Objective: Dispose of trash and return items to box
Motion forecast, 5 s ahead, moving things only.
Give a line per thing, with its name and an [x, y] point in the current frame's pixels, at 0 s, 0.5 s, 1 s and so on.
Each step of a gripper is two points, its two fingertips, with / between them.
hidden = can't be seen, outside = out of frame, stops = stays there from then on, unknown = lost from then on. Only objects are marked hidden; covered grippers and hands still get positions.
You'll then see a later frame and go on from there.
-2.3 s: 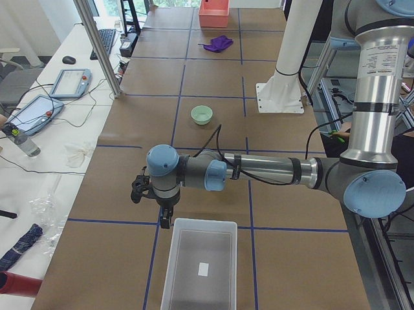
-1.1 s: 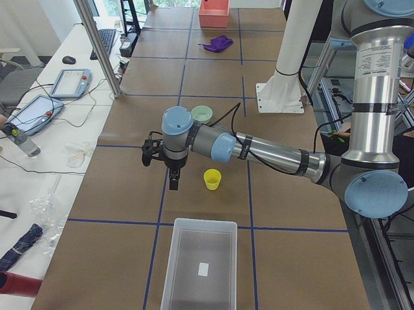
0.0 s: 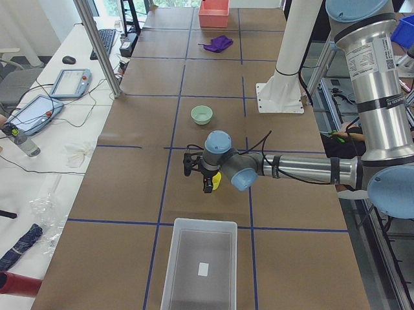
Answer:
yellow cup: [212, 179] [212, 179] [212, 179] [211, 181] [208, 174] [206, 169] [203, 165] [200, 161] [195, 165] [189, 175] [182, 185]
robot's left gripper: [205, 190]/[204, 171] [210, 194]/[209, 176] [212, 195]/[211, 177] [211, 194]/[210, 183] [209, 184]/[209, 184] [207, 172]/[207, 171] [204, 167]/[204, 166] [201, 168]/[201, 168] [195, 162]/[195, 162] [184, 171]/[184, 170] [178, 188]/[178, 187]
robot's right gripper: [204, 2]/outside [204, 2]/outside [204, 2]/outside [203, 2]/outside [203, 2]/outside [203, 5]/[205, 1] [205, 15]/[207, 11] [209, 28]/[210, 23] [213, 38]/[212, 32] [216, 44]/[215, 38] [217, 45]/[217, 41]

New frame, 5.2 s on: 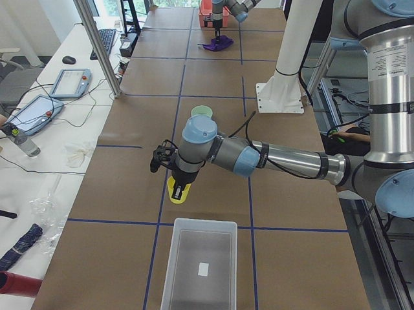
yellow cup: [179, 190] [173, 203] [172, 217] [177, 233] [186, 235] [197, 231] [201, 238] [202, 240] stops
purple cloth: [218, 44] [218, 40] [218, 35] [217, 27] [216, 19] [214, 11] [213, 6] [213, 5] stops
robot's left gripper: [176, 196]/[176, 195] [172, 212]/[172, 211] [167, 223]/[167, 222] [175, 239]/[175, 238] [184, 246]/[184, 245] [194, 238]/[194, 237] [198, 245]/[198, 245] [199, 248]/[200, 244] [195, 253]/[200, 231] [186, 263]/[190, 237] [170, 248]/[172, 221]
robot's right gripper: [218, 45]/[218, 44] [218, 42]/[218, 42] [216, 27]/[216, 27] [214, 16]/[214, 16] [212, 1]/[212, 1] outside outside outside outside outside outside

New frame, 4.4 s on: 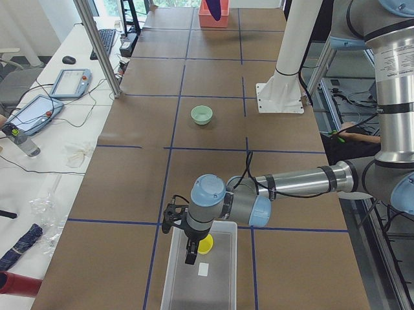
purple cloth: [213, 3] [215, 2] [216, 1] [214, 7] [212, 11] stops
robot's left gripper: [188, 260]/[193, 236] [173, 256]/[175, 229] [161, 200]/[165, 176] [177, 166]/[179, 147] [191, 151]/[191, 132] [200, 138]/[199, 121] [206, 127]/[203, 112] [209, 124]/[206, 111] [209, 128]/[206, 117] [207, 127]/[206, 121] [206, 121]/[206, 121]

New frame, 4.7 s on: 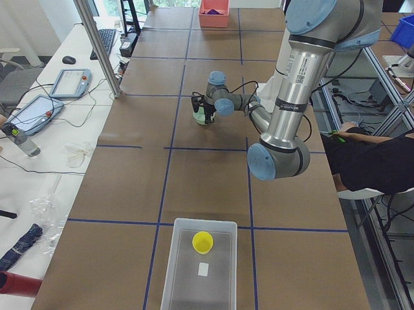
light green bowl: [202, 114] [195, 109] [188, 106] [180, 129] [171, 153] [164, 176] hidden hidden hidden [194, 290] [197, 293]
robot's left gripper: [207, 124]/[206, 123] [204, 118]/[204, 118] [191, 114]/[191, 114] [181, 123]/[181, 123] [169, 146]/[169, 146] [166, 191]/[166, 191] [170, 249]/[170, 249] [181, 290]/[181, 289] [192, 301]/[192, 300] [195, 303]/[194, 299] [183, 300]/[181, 274]
robot's right gripper: outside outside outside [203, 3]/outside stops

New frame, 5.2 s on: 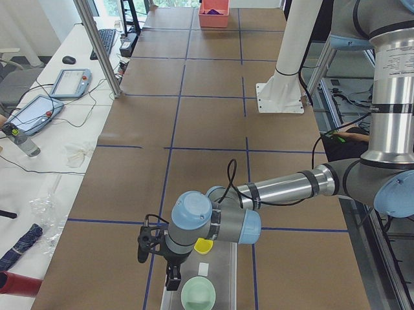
robot's left gripper: [168, 284]/[169, 254] [148, 246]/[156, 221] [161, 219]/[168, 197] [174, 222]/[178, 199] [175, 223]/[178, 199] [164, 218]/[169, 195] [165, 222]/[170, 198] stops

